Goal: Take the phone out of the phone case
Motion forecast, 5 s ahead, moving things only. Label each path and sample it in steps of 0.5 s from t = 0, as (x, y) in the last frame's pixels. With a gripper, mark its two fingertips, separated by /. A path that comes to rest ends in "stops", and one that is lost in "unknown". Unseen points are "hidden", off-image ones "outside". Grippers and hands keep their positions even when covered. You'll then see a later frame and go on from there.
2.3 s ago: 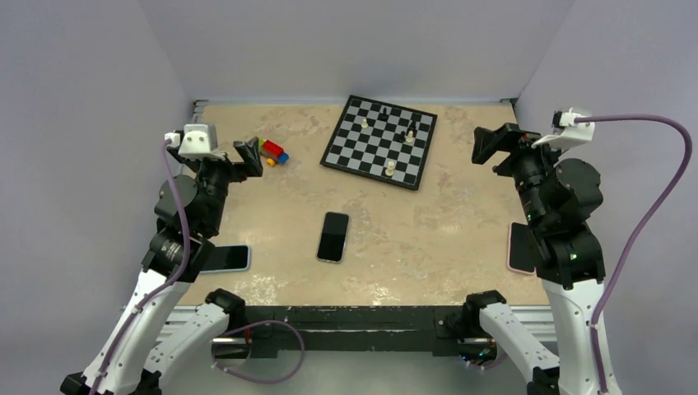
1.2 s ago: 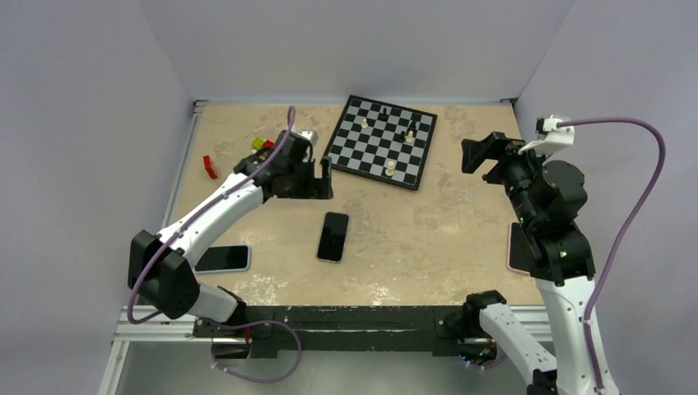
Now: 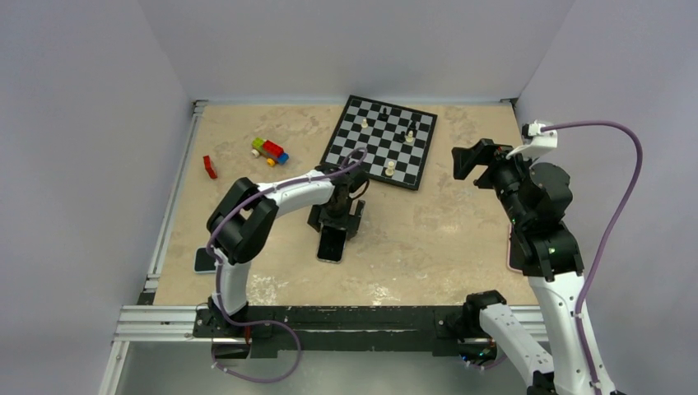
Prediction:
black smartphone: (333, 237) (334, 237) (327, 221) (320, 203) (315, 194) (316, 194) (325, 196) (342, 188) (354, 184) stops
clear phone case: (333, 237) (334, 237) (327, 221) (320, 203) (315, 194) (316, 194) (325, 196) (342, 188) (354, 184) stops
robot's left gripper: (319, 230)/(348, 237) (323, 229)/(347, 234) (323, 216)/(348, 219) (311, 186)/(338, 184) (298, 181)/(325, 178) (300, 183)/(326, 179) (301, 179)/(332, 175) (319, 163)/(344, 166) (353, 172)/(359, 176) stops
robot's right gripper: (454, 148)/(489, 151) (450, 149)/(484, 153) (435, 167)/(464, 171) (369, 215)/(388, 209) (322, 210)/(337, 202) (315, 204)/(325, 200) (323, 207)/(325, 207) (358, 190)/(358, 189) (354, 198)/(354, 197) stops

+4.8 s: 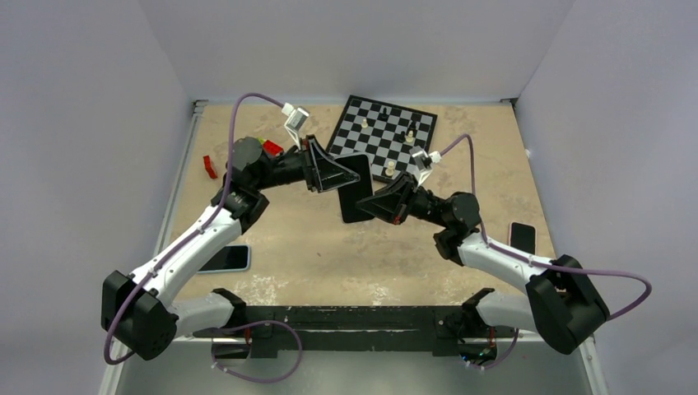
black smartphone: (354, 188) (353, 188) (353, 189) (353, 195) (351, 196) (345, 199) (336, 204) (327, 209) (318, 203) (324, 201) (325, 205)
clear phone case: (354, 188) (353, 188) (353, 189) (353, 195) (351, 196) (345, 199) (336, 204) (327, 209) (318, 203) (324, 201) (325, 205)
robot's left gripper: (357, 171)/(359, 175) (357, 171)/(357, 172) (357, 173)/(357, 174) (357, 177)/(357, 177) (354, 178)/(355, 178) (350, 180)/(351, 180) (347, 185)/(347, 184) (341, 190)/(341, 189) (323, 181)/(324, 181) (330, 179)/(331, 178) (333, 182)/(334, 182)
robot's right gripper: (355, 202)/(355, 201) (354, 202)/(355, 200) (350, 203)/(352, 195) (359, 227)/(359, 216) (362, 233)/(361, 229) (359, 233)/(359, 233) (344, 245)/(343, 244) (333, 198)/(333, 195) (351, 236)/(347, 224) (345, 241)/(340, 231) (339, 242)/(337, 238)

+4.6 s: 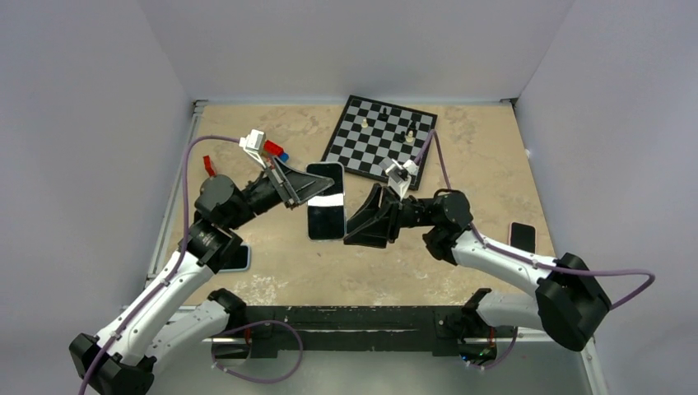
black smartphone: (325, 201) (326, 205) (326, 210) (321, 210) (314, 210) stops
clear phone case: (325, 201) (326, 205) (326, 210) (321, 210) (314, 210) stops
robot's right gripper: (344, 240)/(339, 231) (339, 242)/(337, 239) (338, 249)/(336, 245) (322, 232)/(321, 227) (322, 226)/(325, 215) (330, 246)/(324, 232) (327, 255)/(320, 241) (320, 249)/(319, 247) (314, 247)/(313, 246) (313, 244)/(313, 243) (311, 231)/(311, 230)

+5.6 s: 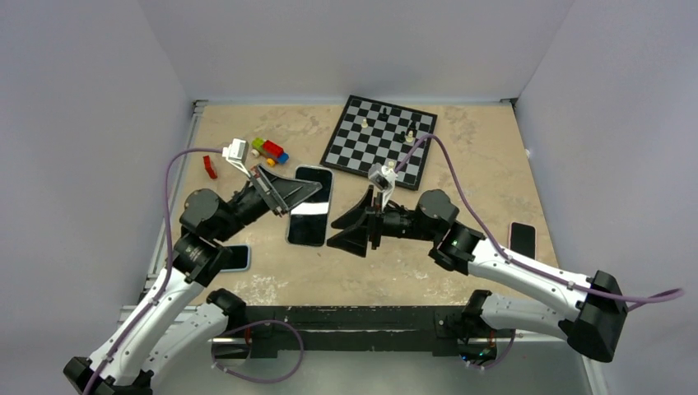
black smartphone: (310, 206) (299, 206) (301, 206) (301, 205) (305, 205) (309, 204) (318, 204) (329, 204) (340, 204) (340, 209) (328, 222)
clear phone case: (310, 206) (299, 206) (301, 206) (301, 205) (305, 205) (309, 204) (318, 204) (329, 203) (339, 203) (340, 207) (333, 219)
robot's left gripper: (319, 183)/(320, 183) (303, 182)/(304, 181) (307, 184)/(308, 182) (305, 183)/(306, 182) (311, 181)/(312, 180) (318, 185)/(318, 184) (324, 204)/(328, 206) (312, 214)/(320, 227) (315, 219)/(321, 230) (324, 213)/(331, 221) (333, 209)/(334, 210)
robot's right gripper: (327, 241)/(331, 225) (330, 230)/(329, 225) (323, 235)/(321, 230) (326, 237)/(326, 231) (323, 238)/(323, 233) (313, 226)/(313, 224) (330, 204)/(330, 204) (343, 220)/(342, 220) (346, 223)/(346, 222) (342, 227)/(342, 227) (333, 239)/(333, 239)

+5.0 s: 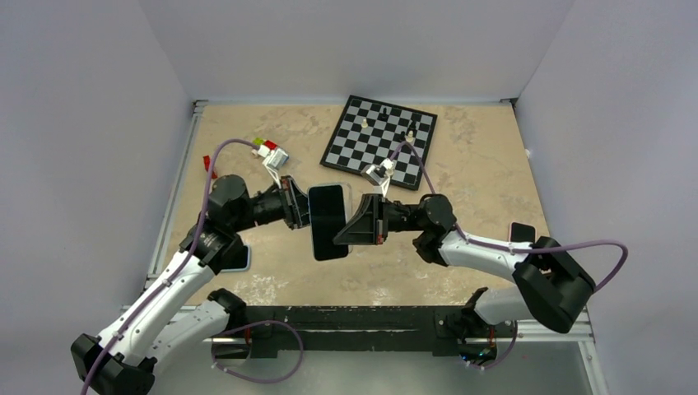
black smartphone: (328, 223) (329, 220) (332, 214) (332, 215) (332, 215) (335, 217) (359, 243) (369, 276) stops
clear phone case: (333, 219) (321, 231) (319, 253) (323, 273) stops
robot's left gripper: (333, 209)/(334, 210) (311, 218)/(313, 218) (316, 257)/(318, 256) (322, 263)/(324, 263) (324, 268)/(326, 267) (317, 270)/(329, 266) (293, 260)/(319, 252) (289, 252)/(315, 243) (290, 250)/(315, 241) (288, 248)/(314, 238) (262, 245)/(290, 228)
robot's right gripper: (333, 240)/(333, 239) (334, 238)/(334, 238) (336, 230)/(336, 230) (336, 231)/(336, 231) (336, 230)/(336, 230) (336, 231)/(336, 230) (361, 257)/(362, 257) (372, 289)/(373, 289) (371, 290)/(374, 291) (365, 284)/(379, 287) (370, 274)/(391, 273)

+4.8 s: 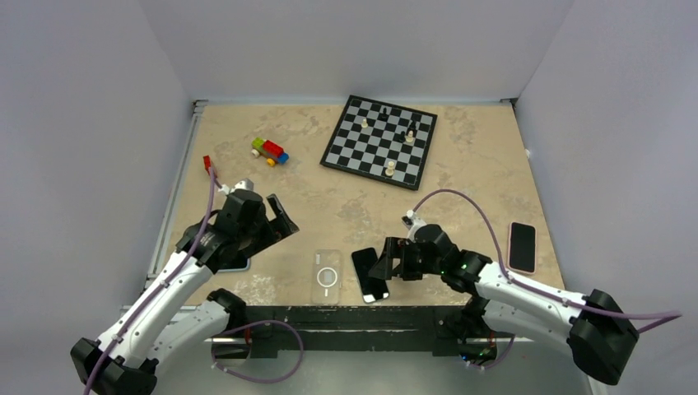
phone in light blue case: (222, 259) (222, 259) (222, 259) (222, 258) (222, 257) (221, 255) (233, 241) (249, 221) (273, 194) (313, 185) (328, 186)
robot's left gripper: (268, 244)/(296, 228) (245, 248)/(273, 226) (233, 249)/(255, 220) (242, 281)/(246, 250) (239, 271)/(238, 239) (233, 270)/(234, 242) (232, 269)/(234, 243) (227, 256)/(236, 230) (266, 201)/(287, 189) (304, 188)/(326, 191) (308, 193)/(330, 199)
robot's right gripper: (370, 273)/(391, 273) (363, 284)/(384, 281) (367, 288)/(386, 285) (366, 266)/(384, 259) (374, 268)/(391, 261) (375, 268)/(394, 262) (375, 267)/(395, 261) (367, 262)/(389, 258) (364, 233)/(386, 236) (351, 189)/(370, 197) (336, 173)/(350, 181)

